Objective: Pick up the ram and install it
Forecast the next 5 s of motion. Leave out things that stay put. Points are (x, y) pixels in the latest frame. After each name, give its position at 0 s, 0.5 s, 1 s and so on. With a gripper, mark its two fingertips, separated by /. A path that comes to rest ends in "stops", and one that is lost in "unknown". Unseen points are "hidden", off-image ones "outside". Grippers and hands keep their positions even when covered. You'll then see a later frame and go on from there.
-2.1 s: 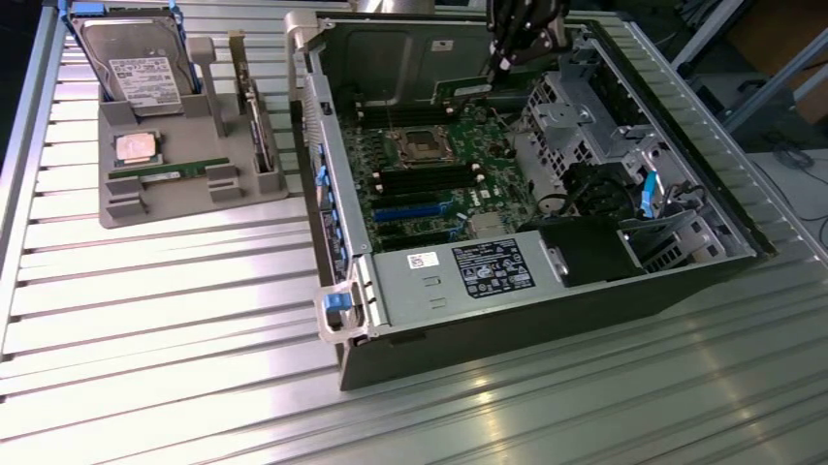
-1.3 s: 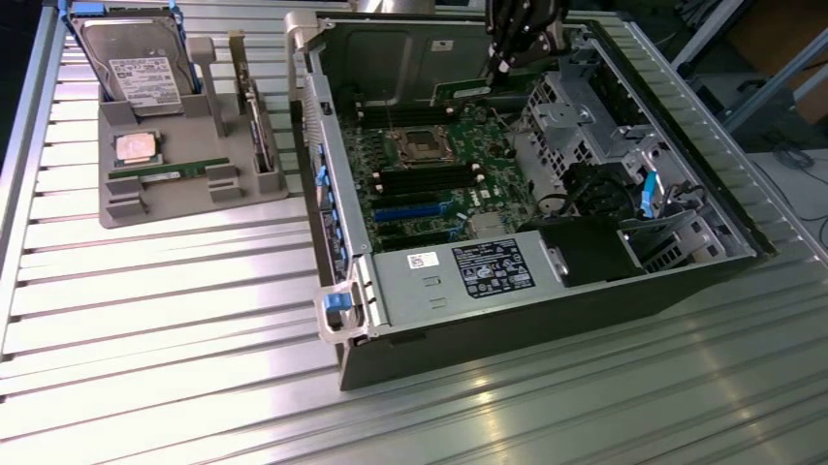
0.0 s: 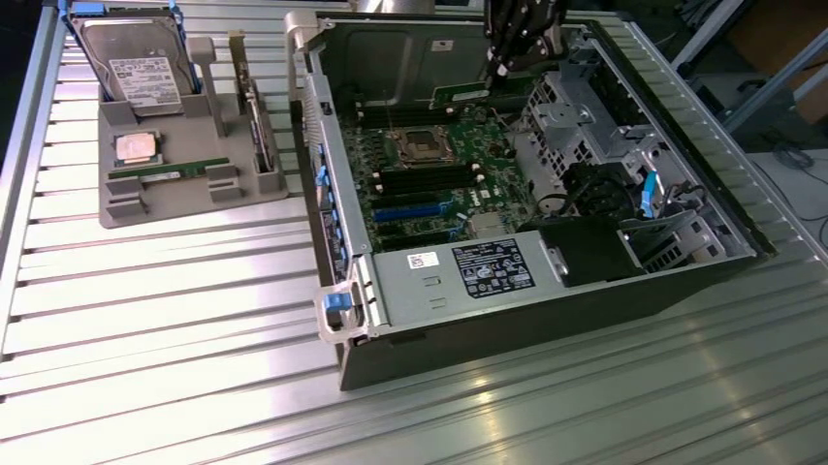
green RAM stick: (483, 93) (482, 94) (481, 95) (481, 96) (480, 97) (480, 98) (479, 100) (477, 105) (476, 108) stops
black robot gripper: (492, 89)/(489, 84) (491, 90)/(488, 85) (490, 91)/(488, 86) (490, 92)/(488, 87) (489, 93)/(487, 88) (489, 94)/(486, 88) (488, 96)/(486, 91) (486, 101)/(484, 96) (485, 104)/(482, 99) stops

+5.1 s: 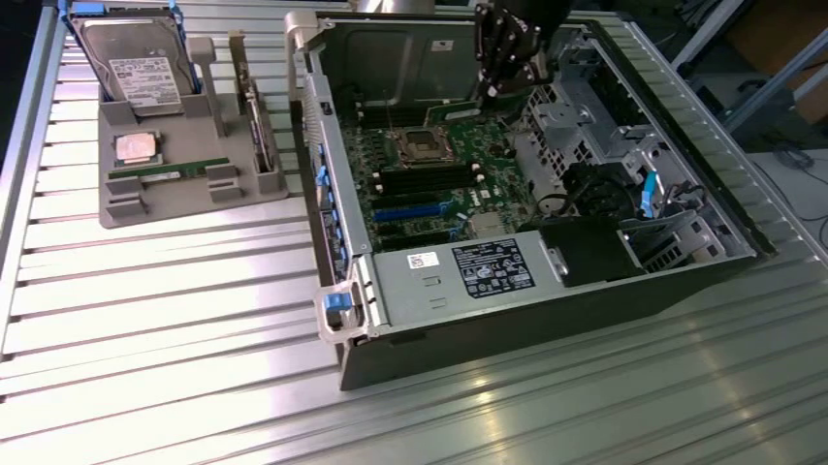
green RAM stick: (474, 112) (473, 114) (472, 117) (471, 120) (470, 121) (469, 122) (469, 124) (468, 125) stops
black robot gripper: (483, 108)/(480, 103) (482, 110)/(479, 105) (481, 113)/(478, 108) (479, 116)/(476, 111) (478, 117)/(475, 112) (477, 118)/(475, 113) (477, 120)/(474, 115) (476, 122)/(474, 116) stops

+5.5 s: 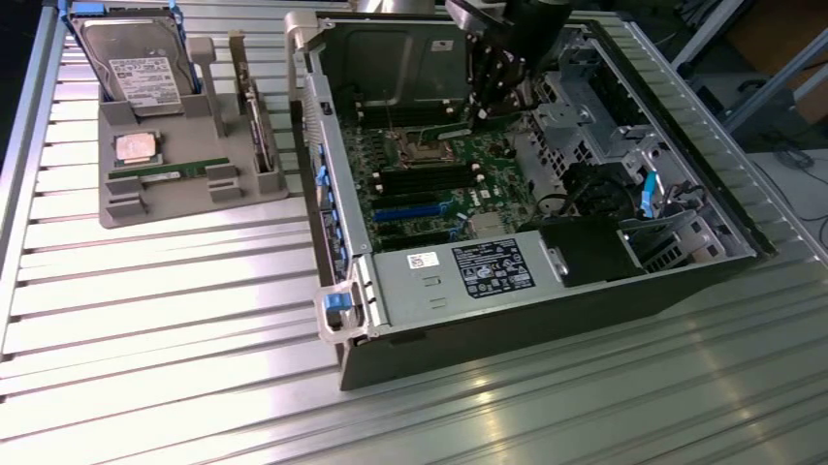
green RAM stick: (464, 132) (464, 133) (462, 136) (456, 139) (453, 142) (453, 146) (451, 149) (449, 152) (442, 158) (438, 162) (436, 166)
black robot gripper: (474, 128)/(471, 123) (473, 130)/(470, 125) (471, 133)/(468, 128) (465, 136)/(463, 131) (462, 138)/(459, 133) (461, 142)/(458, 137) (460, 146)/(457, 141) (458, 150)/(455, 145) (451, 155)/(449, 150) (447, 160)/(445, 155) (445, 164)/(442, 159)

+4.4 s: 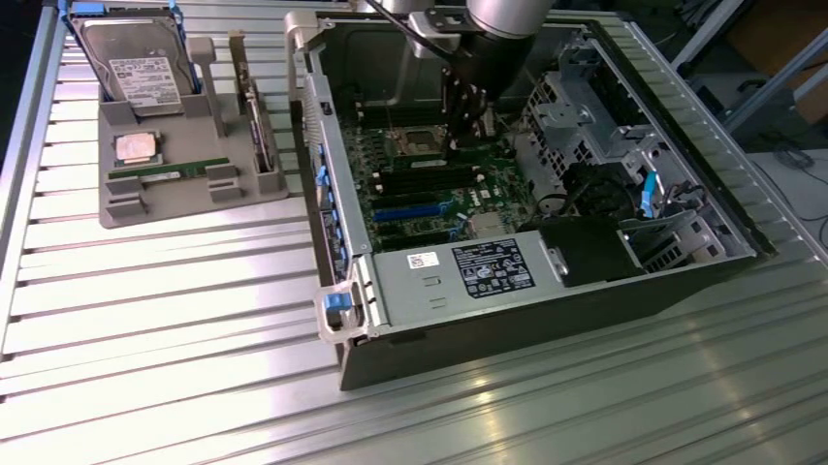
green RAM stick: (439, 161) (436, 165) (434, 170) (432, 174) (430, 176) stops
black robot gripper: (448, 159)/(445, 154) (445, 163)/(443, 158) (443, 167)/(441, 162) (441, 170)/(439, 165) (439, 172)/(438, 167) (439, 173)/(437, 168) (440, 170)/(438, 165) (441, 168)/(439, 161) (442, 165)/(440, 158) (443, 162)/(441, 154) (467, 159)/(464, 151)

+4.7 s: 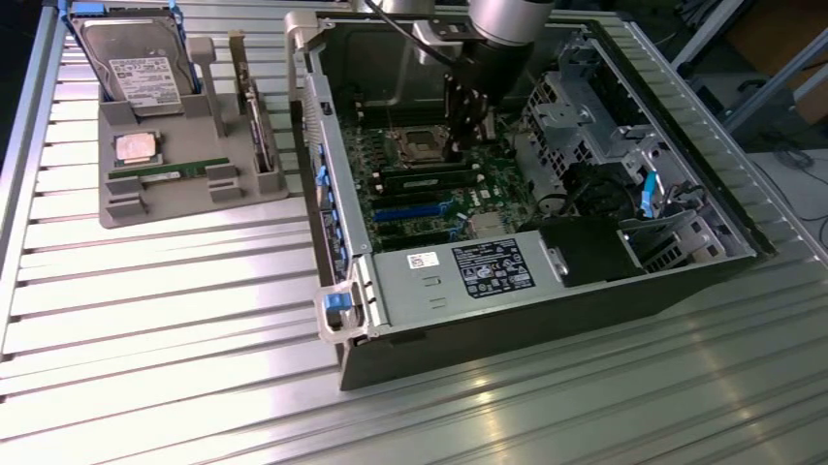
black robot gripper: (449, 160)/(446, 152) (479, 158)/(476, 151) (500, 154)/(496, 146) (507, 149)/(503, 142) (515, 144)/(511, 137) (523, 138)/(519, 132) (519, 139)/(515, 134) (509, 143)/(506, 138) (495, 150)/(492, 145) (484, 160)/(482, 155) (476, 171)/(474, 165)

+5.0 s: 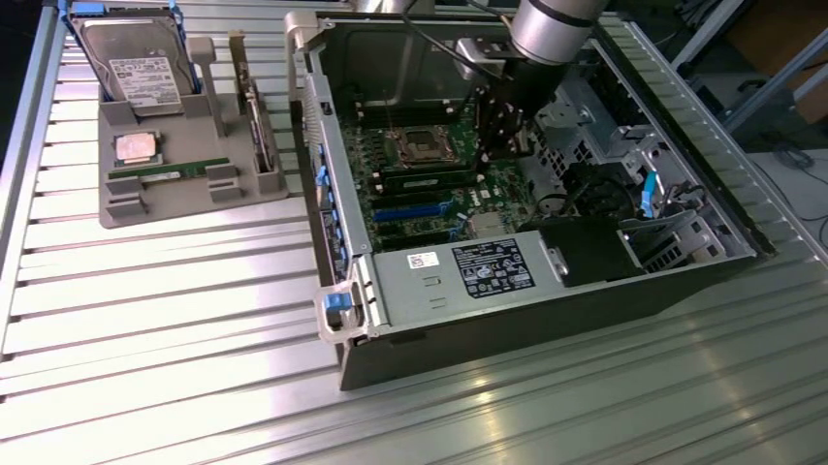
black robot gripper: (476, 171)/(474, 165) (467, 170)/(465, 164) (459, 169)/(456, 163) (444, 169)/(442, 164) (407, 176)/(406, 170) (397, 179)/(395, 174) (397, 180)/(396, 174) (417, 173)/(416, 168) (438, 167)/(437, 162) (461, 164)/(458, 159) (486, 154)/(483, 148)

